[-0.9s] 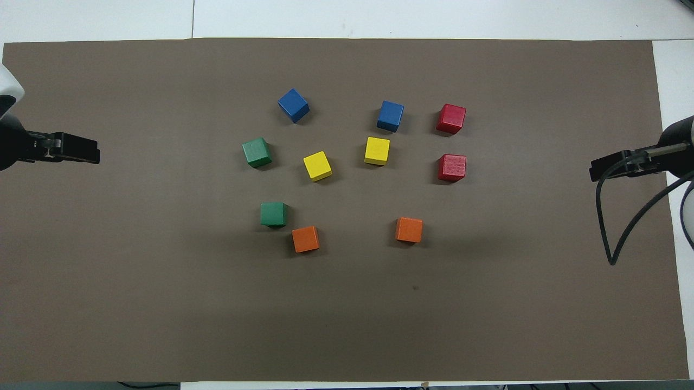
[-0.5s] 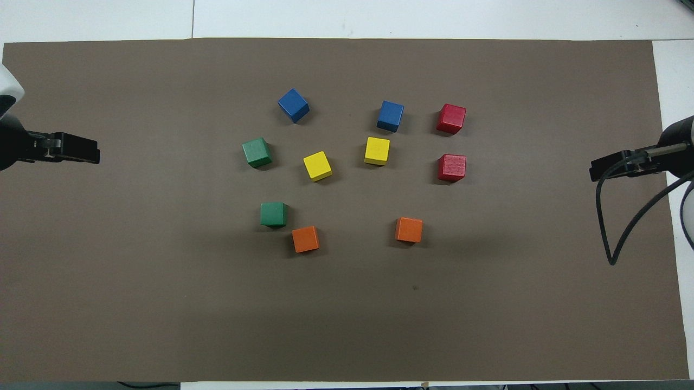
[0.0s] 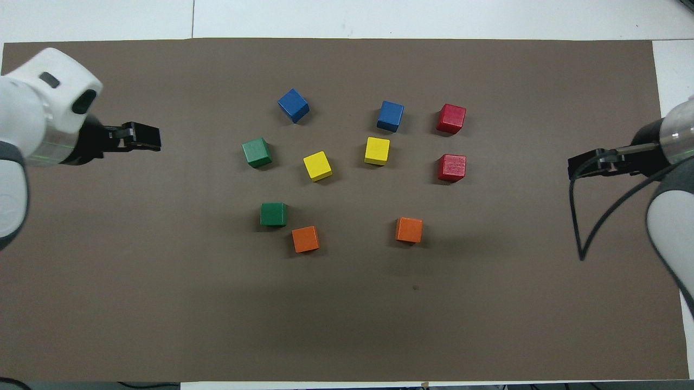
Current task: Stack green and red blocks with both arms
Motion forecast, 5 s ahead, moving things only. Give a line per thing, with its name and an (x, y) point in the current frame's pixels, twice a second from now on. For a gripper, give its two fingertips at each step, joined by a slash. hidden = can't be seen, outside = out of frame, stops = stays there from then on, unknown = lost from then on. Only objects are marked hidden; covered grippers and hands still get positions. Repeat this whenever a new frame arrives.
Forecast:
green block: (273, 215) (273, 215) (273, 215) (273, 215) (273, 214) (227, 196) (139, 170) (143, 172) (144, 172) (144, 172) hidden
red block: (452, 167) (452, 167) (452, 167) (452, 167) (453, 169) (456, 170) (499, 166) (579, 162) (566, 163) stops
robot's left gripper: (154, 143)/(101, 150) (243, 171)/(203, 175) (285, 189)/(247, 194) (287, 196)/(249, 202) (293, 205)/(259, 213) (238, 184)/(215, 188) (147, 164)/(125, 164) (155, 169)/(133, 169) (167, 135)/(127, 143) (261, 118)/(225, 135) (266, 132)/(234, 150)
robot's right gripper: (628, 169)/(571, 173) (514, 162)/(471, 151) (486, 159)/(447, 148) (470, 175)/(432, 170) (471, 170)/(437, 167) (463, 170)/(442, 168) (503, 163)/(481, 162) (586, 166)/(563, 167) (572, 165)/(550, 166) (592, 134)/(548, 136) (515, 108)/(472, 103)

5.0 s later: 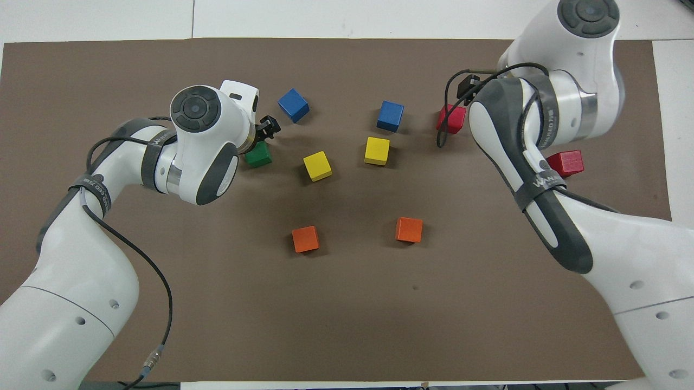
green block: (257, 153) (243, 156) (170, 160) (115, 161) (126, 163) stops
red block: (451, 118) hidden hidden hidden hidden (578, 148) (580, 152) stops
robot's left gripper: (267, 133)/(235, 151) (264, 147)/(245, 157) (180, 152)/(155, 156) (123, 155)/(98, 155) (140, 158)/(117, 158) (145, 161)/(122, 161) (145, 158)/(104, 157) (76, 160)/(17, 160) (82, 171)/(23, 172) (88, 172)/(30, 172) (93, 171)/(36, 170)
robot's right gripper: (509, 106)/(467, 100) (471, 97)/(433, 90) (468, 109)/(432, 102) (459, 114)/(439, 110) (474, 113)/(453, 111) (573, 133)/(550, 135) (582, 146)/(559, 147) (582, 147)/(559, 148) (592, 148)/(553, 149) (639, 132)/(589, 137) (682, 171)/(622, 179)

